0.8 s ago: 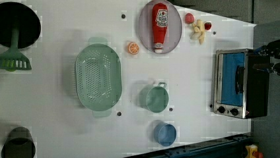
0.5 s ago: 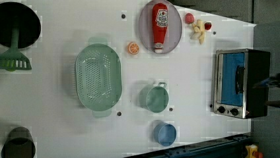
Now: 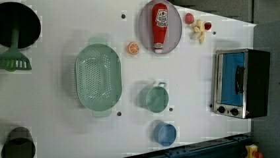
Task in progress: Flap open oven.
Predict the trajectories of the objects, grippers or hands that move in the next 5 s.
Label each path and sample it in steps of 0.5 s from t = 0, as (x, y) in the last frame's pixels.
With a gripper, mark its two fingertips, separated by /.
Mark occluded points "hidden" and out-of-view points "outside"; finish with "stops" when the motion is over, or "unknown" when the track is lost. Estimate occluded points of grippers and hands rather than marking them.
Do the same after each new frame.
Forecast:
blue oven door with black handle: (232, 79) (232, 79) (232, 79) (232, 79) (232, 79) (232, 79) (231, 79) (228, 79) (217, 78) (210, 78) (208, 78)
robot gripper: outside (260, 92)/(263, 97) (254, 90)/(257, 93) (249, 88)/(251, 90) (243, 85)/(245, 86) (239, 83)/(242, 85) (236, 82)/(239, 83) (228, 80)/(231, 80) (209, 79)/(212, 79) (198, 79)/(202, 79) (198, 73)/(202, 75)

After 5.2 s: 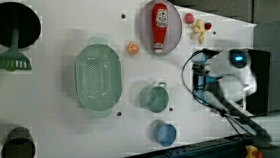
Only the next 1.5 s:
robot gripper: (199, 70)/(203, 72) (224, 59)/(227, 62) (239, 71)/(241, 74) (253, 82)/(256, 86)

